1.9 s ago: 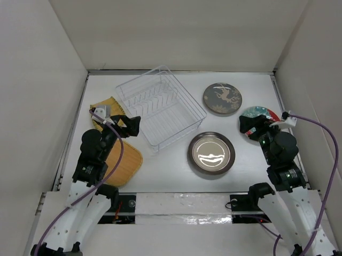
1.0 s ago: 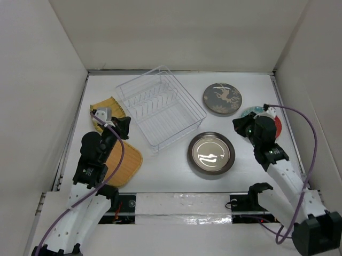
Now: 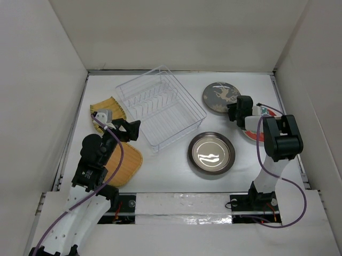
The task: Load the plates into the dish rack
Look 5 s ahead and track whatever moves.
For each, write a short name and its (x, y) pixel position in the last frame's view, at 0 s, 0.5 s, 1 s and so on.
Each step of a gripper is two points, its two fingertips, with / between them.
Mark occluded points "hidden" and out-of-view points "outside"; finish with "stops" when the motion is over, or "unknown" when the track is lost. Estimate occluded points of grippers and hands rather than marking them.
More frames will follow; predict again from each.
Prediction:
gray plate with deer pattern: (222, 98) (223, 98) (227, 93) (220, 75) (191, 62) (177, 69) (168, 77) (166, 82) stops
robot's right gripper: (229, 105)/(230, 111) (230, 107)/(230, 107) (238, 104)/(238, 104) (237, 89)/(237, 89) (208, 62)/(208, 62) (194, 71)/(194, 71) (182, 71)/(182, 71) (169, 80)/(173, 78) (238, 82)/(238, 82) (271, 130)/(275, 144) (264, 133)/(265, 139)

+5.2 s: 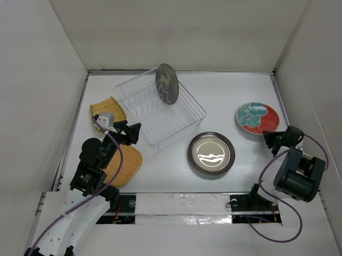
red and teal floral plate: (258, 119) (244, 107) (184, 66) (161, 73) (160, 75) (161, 76) (161, 78) (161, 84) stops
robot's right gripper: (265, 133)/(265, 133) (261, 121)/(261, 122) (196, 59)/(197, 59) (171, 65)/(172, 65) (168, 62)/(169, 62) (169, 66)/(170, 66) (167, 64)/(167, 64) (167, 79)/(170, 78) (195, 82)/(196, 82) (228, 144)/(239, 152) (229, 151)/(237, 159)

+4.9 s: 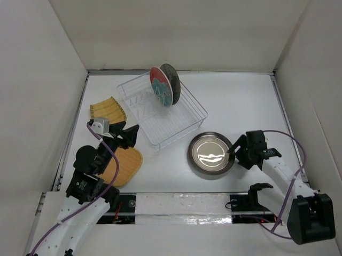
cream plate with dark rim: (212, 153) (207, 150) (218, 143) (204, 107) (165, 75) (155, 75) (150, 83) (153, 81) (152, 82) (153, 83) (155, 86)
robot's left gripper: (126, 121)/(138, 124) (125, 121)/(138, 124) (125, 121)/(138, 123) (126, 121)/(138, 123) (128, 121)/(130, 121) stops
robot's right gripper: (228, 152)/(239, 163) (225, 148)/(227, 151) (235, 139)/(236, 140) (233, 109)/(234, 109) (179, 54)/(179, 53) (161, 60)/(161, 60) (155, 64)/(155, 64) (159, 63)/(160, 63) (158, 65)/(158, 65) (161, 62)/(161, 62) (161, 71)/(161, 71)

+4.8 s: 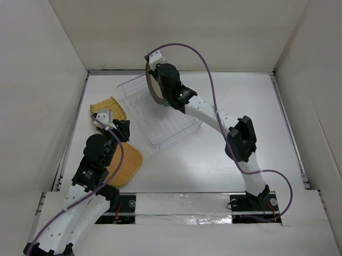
cream plate with dark rim: (156, 83) (153, 90) (151, 92) stops
orange square woven plate: (119, 163) (119, 163) (119, 163) (119, 163) (119, 163) (119, 163) (119, 164) (123, 151) (133, 107) (141, 71) (143, 84)
robot's left gripper: (124, 120)/(128, 120) (125, 119)/(134, 119) (122, 122)/(132, 121) (121, 121)/(123, 120) (126, 126)/(132, 127) (132, 134)/(138, 136) (130, 134)/(137, 136) (121, 129)/(128, 131) (112, 124)/(121, 126) (117, 125)/(126, 126) (117, 125)/(126, 124)
robot's right gripper: (163, 65)/(163, 65) (157, 74)/(159, 73) (151, 80)/(158, 77) (164, 88)/(164, 88) (142, 165)/(148, 165) (129, 170)/(137, 174) (131, 169)/(131, 169) (133, 165)/(134, 166) (147, 103)/(149, 102) (149, 76)/(151, 75) (147, 80)/(148, 80)

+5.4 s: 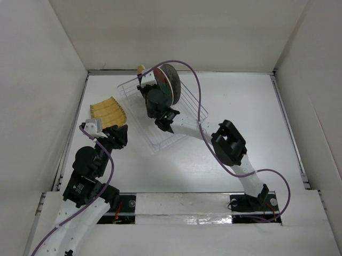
orange square woven plate: (144, 85) (138, 68) (139, 83) (141, 88) (143, 96) (143, 97) (143, 97) (143, 97) (143, 97) (143, 97) hidden
yellow bamboo tray with green edge: (108, 114) (108, 114) (108, 114) (108, 114) (108, 114) (108, 114) (108, 114) (105, 114) (101, 111) (108, 94) (140, 92)
robot's left gripper: (117, 125)/(126, 124) (117, 124)/(126, 124) (117, 124)/(126, 124) (117, 124)/(126, 124) (118, 124)/(128, 124) (122, 113)/(124, 113) (92, 129)/(99, 117) (98, 133)/(102, 125) (88, 126)/(88, 124) (97, 108)/(98, 106) (130, 105)/(131, 105)
robot's right gripper: (147, 78)/(149, 77) (143, 59)/(145, 59) (141, 74)/(142, 74) (143, 79)/(144, 78) (146, 103)/(155, 100) (162, 88)/(162, 88) (173, 124)/(180, 121) (181, 124)/(188, 121) (182, 123)/(189, 120) (162, 113)/(171, 108) (147, 101)/(159, 97)

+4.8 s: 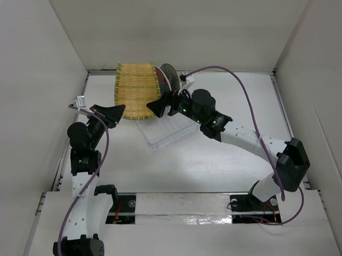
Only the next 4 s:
yellow bamboo tray with green edge: (137, 91) (145, 93) (136, 84) (134, 72) (134, 85) (133, 87) (132, 92) (132, 98) (133, 97)
robot's left gripper: (121, 105)/(123, 104) (132, 107)/(133, 106) (124, 117)/(139, 113) (114, 123)/(116, 122) (107, 119)/(108, 119) (112, 122)/(113, 122) (112, 122)/(116, 121) (106, 119)/(115, 118) (93, 118)/(116, 116)
robot's right gripper: (147, 104)/(160, 99) (152, 96)/(157, 95) (145, 84)/(145, 83) (144, 72)/(145, 72) (143, 84)/(143, 84) (140, 87)/(141, 87) (137, 96)/(140, 94) (132, 92)/(149, 88) (196, 98)/(217, 99)

